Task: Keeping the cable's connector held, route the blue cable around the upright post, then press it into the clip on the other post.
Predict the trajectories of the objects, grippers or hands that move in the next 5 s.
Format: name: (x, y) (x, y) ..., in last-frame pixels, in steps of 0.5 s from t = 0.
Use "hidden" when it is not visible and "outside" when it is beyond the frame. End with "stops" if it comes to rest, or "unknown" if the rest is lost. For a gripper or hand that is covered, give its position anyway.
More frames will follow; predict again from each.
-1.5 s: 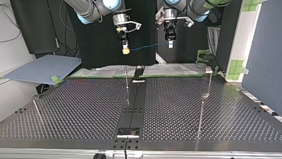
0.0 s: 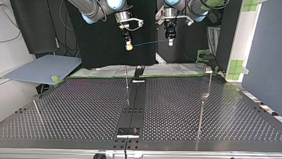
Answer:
blue cable with connector: (161, 41) (161, 41) (161, 40) (162, 41) (164, 43) (164, 47) (165, 54) (170, 59) (174, 68) (178, 78) (182, 88)
robot's left gripper: (170, 44) (169, 43) (169, 42) (168, 44) (172, 45) (177, 50) (182, 60) (189, 64) (194, 72) (199, 83) (211, 94)
robot's right gripper: (129, 46) (129, 46) (129, 46) (130, 48) (130, 50) (128, 55) (125, 58) (132, 66) (133, 74) (134, 85) (135, 92)

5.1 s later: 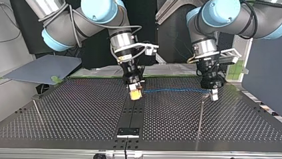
blue cable with connector: (183, 90) (191, 101) (193, 107) (192, 109) (192, 108) (189, 108) (187, 107) (185, 107) (183, 107) (181, 106) (180, 105)
robot's left gripper: (214, 98) (227, 113) (226, 123) (227, 123) (223, 121) (215, 118) (210, 117) (210, 117) (209, 115) stops
robot's right gripper: (137, 93) (141, 101) (145, 106) (148, 104) (146, 104) (146, 102) (147, 98) (147, 94) (146, 90) (147, 83) (145, 77)

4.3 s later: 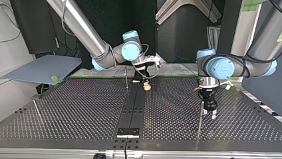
blue cable with connector: (182, 106) (181, 105) (180, 105) (179, 103) (178, 103) (177, 102) (176, 101) (174, 100) (173, 99) stops
robot's right gripper: (147, 85) (146, 79) (144, 74) (142, 67) (141, 65) (137, 61) (133, 58) (130, 57) (127, 56) (124, 55) (121, 58)

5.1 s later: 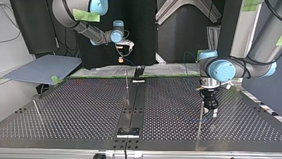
blue cable with connector: (172, 98) (171, 96) (171, 95) (171, 94) (170, 93) (170, 92) stops
robot's left gripper: (210, 113) (209, 113) (208, 112) (207, 112) (205, 110) (203, 108) (201, 105) (197, 107) (193, 100) (195, 99) (196, 95)
robot's right gripper: (121, 59) (120, 60) (119, 54) (116, 53) (114, 51) (112, 46) stops

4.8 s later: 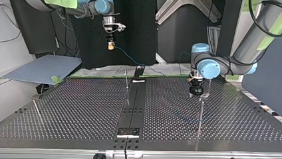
robot's left gripper: (195, 97) (191, 93) (188, 87) (185, 87) (192, 87) (199, 91) (211, 91) (213, 91) (213, 87) (212, 83) (217, 88)

